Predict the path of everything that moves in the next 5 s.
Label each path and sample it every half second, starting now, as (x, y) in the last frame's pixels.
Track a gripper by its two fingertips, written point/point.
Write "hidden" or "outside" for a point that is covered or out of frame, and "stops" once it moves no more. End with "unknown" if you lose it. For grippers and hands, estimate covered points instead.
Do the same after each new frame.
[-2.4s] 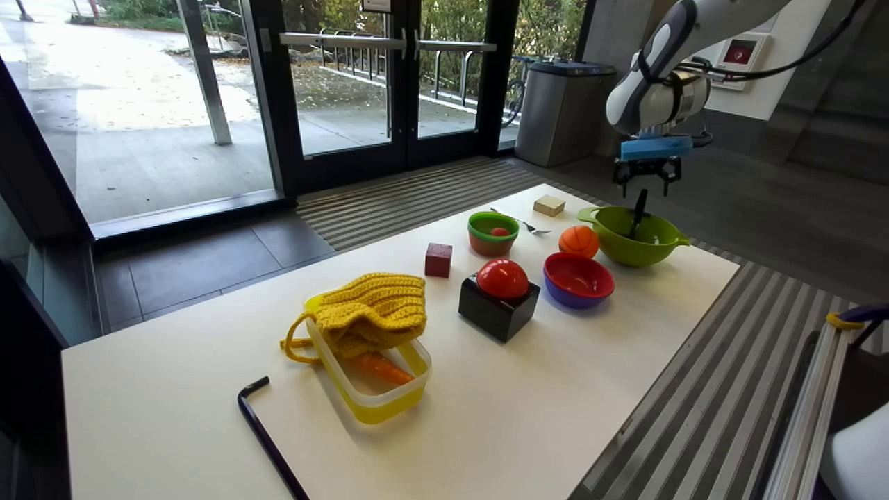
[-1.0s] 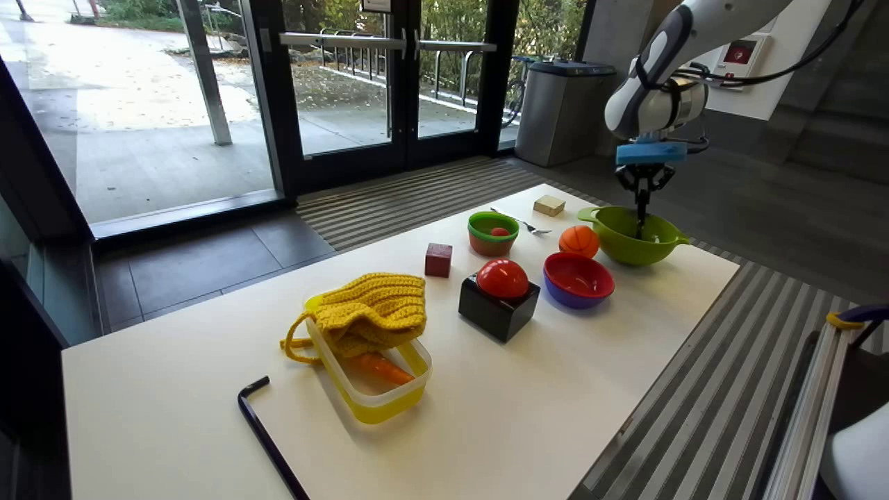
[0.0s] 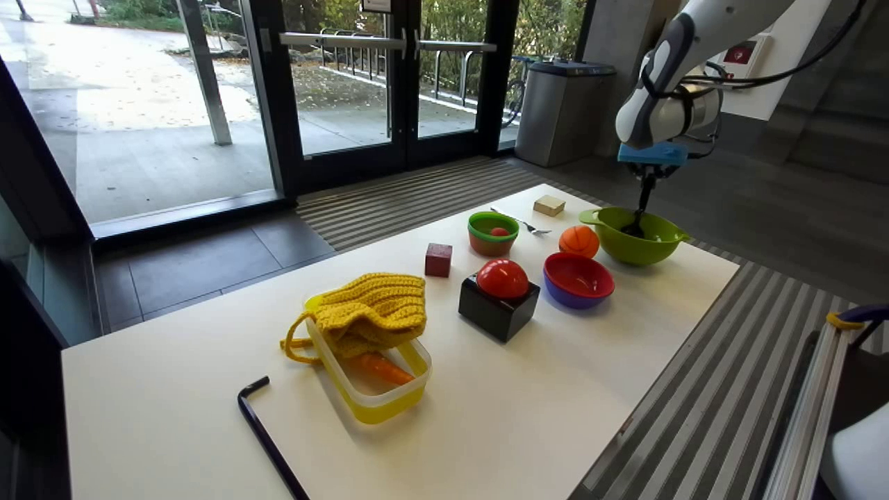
black serving spoon: (639, 212) (638, 209) (638, 206) (635, 205) (631, 208) (630, 212) (633, 215) (639, 223) (647, 227) (651, 228) (657, 225)
robot gripper: (645, 189)/(651, 190) (646, 182)/(653, 184) (648, 176)/(655, 177) (647, 173)/(654, 174) (643, 176)/(650, 177) (641, 181)/(648, 183) (639, 189)/(646, 191) (644, 200)/(651, 202) (648, 207)/(655, 208) (651, 207)/(658, 207) (656, 202)/(663, 202)

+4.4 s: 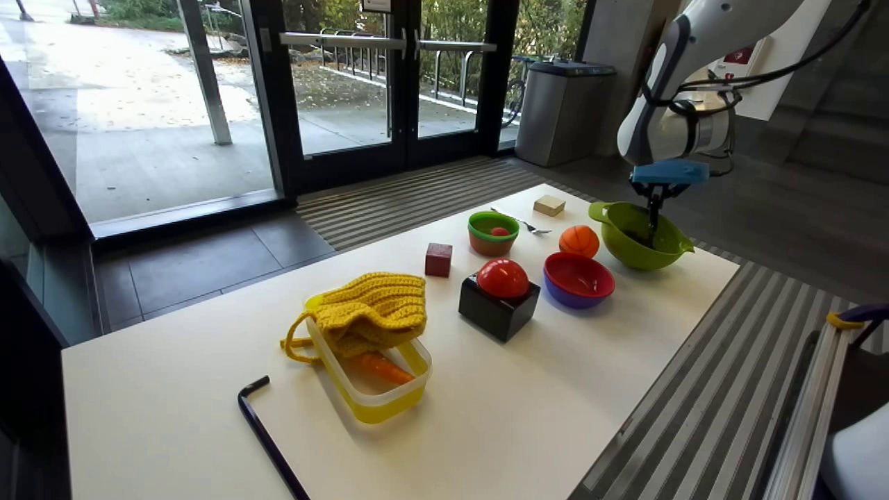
black serving spoon: (650, 228) (657, 226) (658, 221) (657, 219) (656, 219) (655, 218) (662, 219) (677, 221) (680, 218) (677, 213) (662, 195)
robot gripper: (650, 208)/(657, 208) (655, 203)/(662, 203) (657, 197)/(664, 196) (659, 194)/(666, 192) (661, 192)/(667, 191) (659, 192)/(666, 190) (656, 191)/(663, 188) (655, 191)/(662, 187) (653, 187)/(660, 183) (652, 182)/(659, 178) (638, 164)/(644, 160)

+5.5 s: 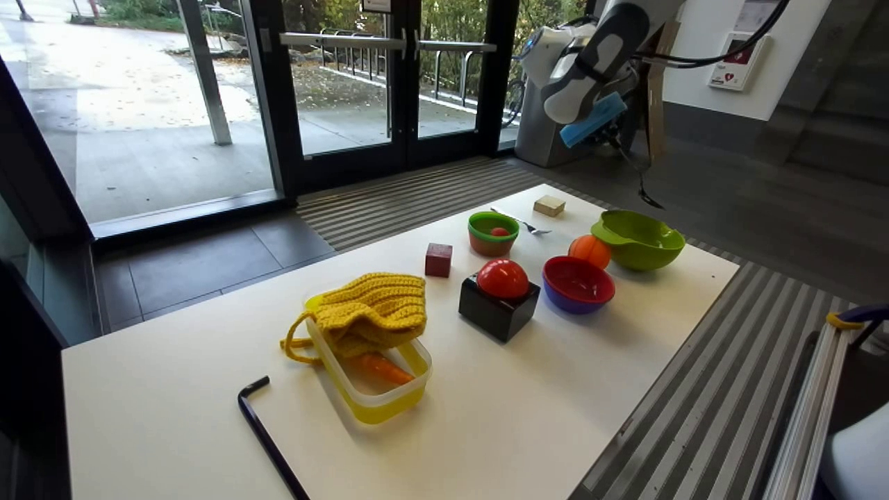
black serving spoon: (639, 179) (611, 187) (606, 193) (611, 211) (617, 222) (617, 222) (616, 218) stops
robot gripper: (615, 150)/(621, 146) (589, 152)/(596, 148) (585, 158)/(592, 156) (593, 179)/(600, 176) (600, 194)/(607, 191) (602, 191)/(609, 189) stops

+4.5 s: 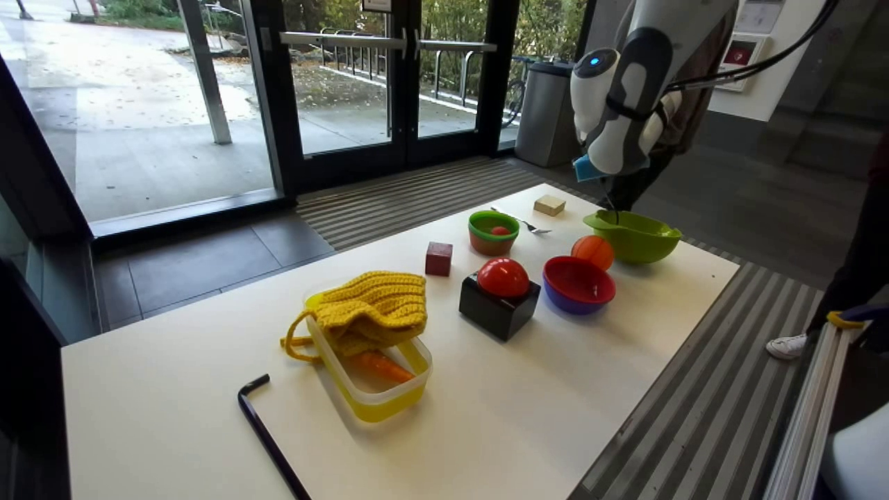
black serving spoon: (614, 215) (614, 215) (614, 214) (616, 210) (617, 207) (621, 205) (627, 197) (629, 188) (629, 178) (624, 174) (624, 170)
robot gripper: (601, 185)/(608, 183) (601, 185)/(608, 183) (602, 184)/(609, 183) (603, 181)/(610, 179) (606, 175)/(613, 173) (611, 171)/(618, 170) (616, 164)/(623, 163) (620, 158)/(627, 156) (622, 149)/(629, 147) (618, 145)/(624, 145) (618, 141)/(625, 141)

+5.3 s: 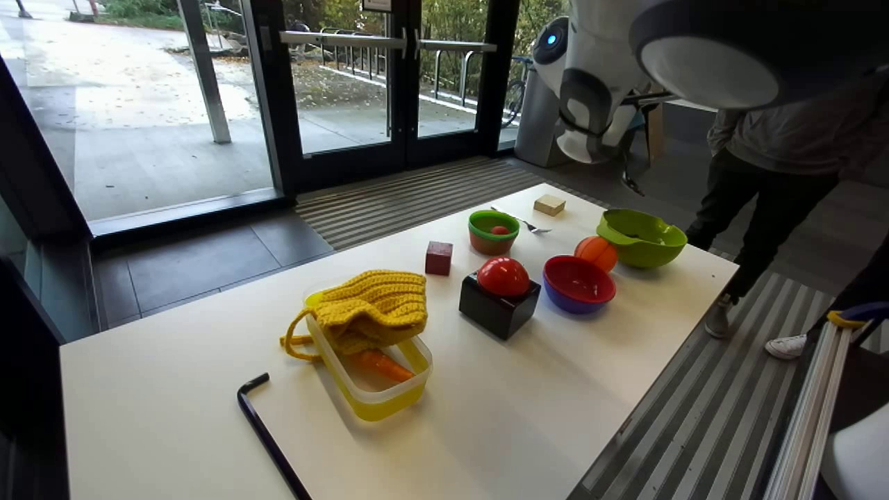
black serving spoon: (626, 167) (629, 171) (631, 179) (630, 188) (628, 196) (626, 203) (624, 208) (623, 209) (625, 216) stops
robot gripper: (621, 138)/(628, 138) (624, 140)/(631, 140) (625, 148)/(631, 148) (623, 156)/(630, 156) (622, 162)/(629, 163) (621, 169)/(628, 170) (619, 171)/(634, 173) (615, 169)/(649, 172) (615, 175)/(660, 177) stops

